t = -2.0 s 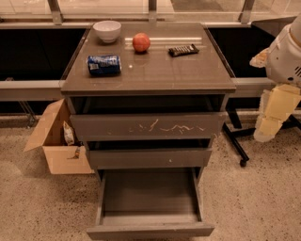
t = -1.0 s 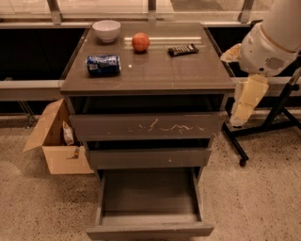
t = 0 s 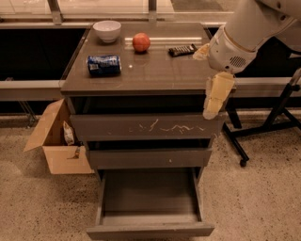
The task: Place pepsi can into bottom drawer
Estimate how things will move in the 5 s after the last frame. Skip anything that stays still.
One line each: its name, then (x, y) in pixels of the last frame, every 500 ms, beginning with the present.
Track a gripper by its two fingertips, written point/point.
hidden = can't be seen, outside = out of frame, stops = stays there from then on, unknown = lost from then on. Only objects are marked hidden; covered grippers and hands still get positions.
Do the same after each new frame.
blue pepsi can: (104, 65) (104, 65) (104, 65) (104, 65) (104, 65) (104, 65) (104, 65) (104, 65) (104, 65) (102, 66) (97, 71)
robot gripper: (208, 117)/(194, 56) (187, 105)/(173, 47) (163, 92)/(147, 37) (160, 91)/(145, 36) (150, 87)/(135, 36) (135, 82)/(123, 33) (124, 80)/(116, 33) (116, 82)/(111, 35) (111, 83)/(107, 40) (106, 82)/(103, 50) (102, 78)/(101, 61)

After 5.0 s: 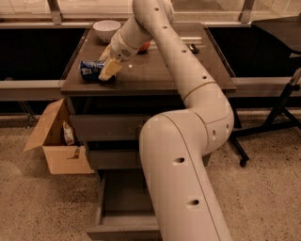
blue pepsi can: (97, 71) (95, 66) (94, 62) (96, 74) (96, 85) (98, 95) (100, 105) (104, 122) (108, 142) (113, 163) (115, 170)
robot gripper: (102, 78)/(101, 61) (101, 74)/(98, 56) (100, 71)/(96, 51) (103, 82)/(99, 62) (104, 93)/(100, 72) (106, 103)/(101, 83) (108, 112)/(103, 93) (112, 129)/(107, 110) (116, 149)/(112, 129) (120, 170)/(116, 151) (121, 178)/(118, 158)

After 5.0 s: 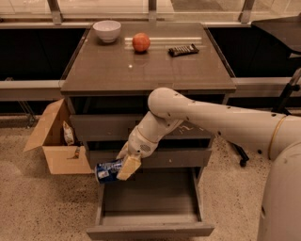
blue pepsi can: (115, 170) (122, 178) (135, 189) (147, 200) (151, 203) (154, 202) (165, 198) (166, 198) (168, 198) stops
robot gripper: (121, 178)/(118, 158) (128, 185)/(124, 167) (139, 196)/(137, 178) (150, 207)/(149, 190) (154, 211)/(153, 193) (157, 211)/(157, 193) (167, 207)/(166, 190) (169, 207)/(168, 190) (171, 206)/(170, 189) stops

